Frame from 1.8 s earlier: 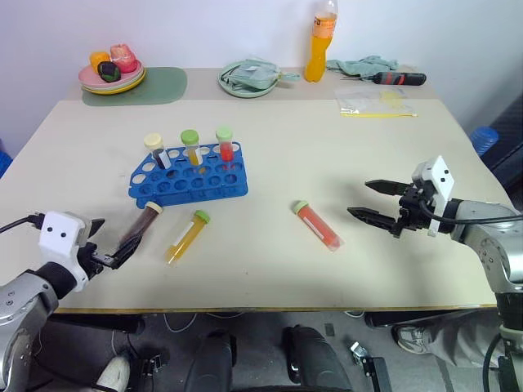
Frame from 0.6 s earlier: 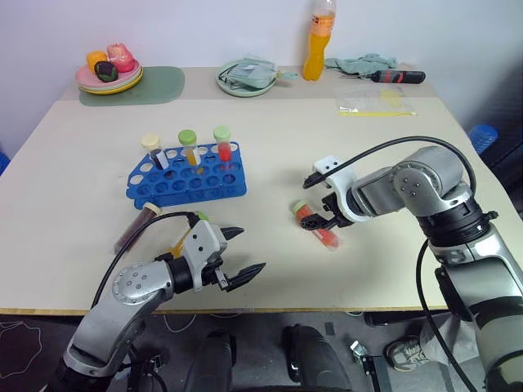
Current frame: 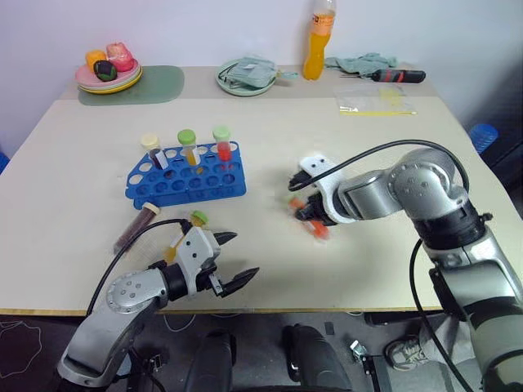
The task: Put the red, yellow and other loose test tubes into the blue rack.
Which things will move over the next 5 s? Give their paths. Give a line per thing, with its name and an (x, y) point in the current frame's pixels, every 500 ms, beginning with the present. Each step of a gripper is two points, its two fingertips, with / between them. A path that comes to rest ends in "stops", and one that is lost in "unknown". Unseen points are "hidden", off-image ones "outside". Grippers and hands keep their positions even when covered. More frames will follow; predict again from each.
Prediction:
red test tube with light green cap: (307, 217) (208, 145) (212, 154) (218, 156) (222, 165) (222, 171) (220, 171) (227, 170) stops
yellow test tube with green cap: (186, 238) (183, 238) (183, 238) (183, 238) (183, 238) (181, 239) (179, 240) (179, 210) (185, 163) (201, 159) (201, 158)
left gripper: (238, 234)/(260, 268) (163, 209)/(199, 225) (158, 207)/(194, 221) (162, 206)/(197, 220) (167, 204)/(202, 219) (170, 209)/(203, 225) (172, 222)/(196, 237) (172, 200)/(189, 209) (176, 156)/(196, 162) (190, 156)/(208, 155) (192, 153)/(210, 153)
right gripper: (296, 215)/(311, 203) (195, 140)/(214, 132) (202, 149)/(219, 143) (208, 150)/(224, 144) (201, 147)/(226, 131) (218, 183)/(237, 152) (247, 245)/(249, 200) (243, 253)/(245, 206) (240, 244)/(247, 201) (239, 237)/(252, 198) (239, 236)/(253, 197)

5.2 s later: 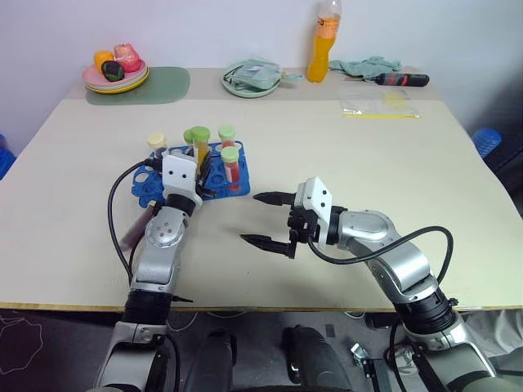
yellow test tube with green cap: (201, 158) (198, 160) (199, 160) (199, 160) (199, 160) (198, 162) (198, 167) (198, 173) (199, 176) (192, 176) (192, 176)
dark brown test tube with cream cap: (141, 227) (141, 227) (141, 227) hidden hidden hidden hidden hidden (153, 238) (146, 241) (146, 241)
left gripper: (192, 151)/(210, 152) (183, 150)/(223, 162) (180, 151)/(216, 162) (186, 149)/(226, 159) (189, 148)/(226, 158) (192, 150)/(212, 153) (187, 153)/(214, 157) (182, 155)/(216, 161) (137, 116)/(181, 123) (104, 180)/(145, 196) (133, 214)/(165, 234)

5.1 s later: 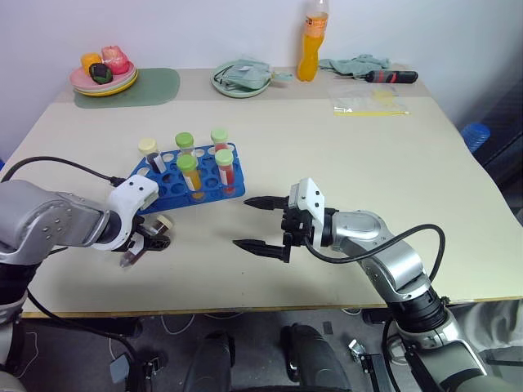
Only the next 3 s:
dark brown test tube with cream cap: (146, 241) (141, 250) (118, 156) (154, 168) (162, 171) (161, 178) (162, 178)
left gripper: (139, 220)/(169, 242) (136, 237)/(153, 246) (105, 147)/(129, 150) (142, 158)/(161, 157) (148, 157)/(171, 159) (132, 155)/(175, 160) (101, 219)/(142, 233)
right gripper: (232, 242)/(244, 202) (230, 240)/(243, 201) (230, 243)/(241, 203) (228, 243)/(238, 203) (229, 240)/(240, 201) (235, 234)/(248, 196) (321, 207)/(338, 179)

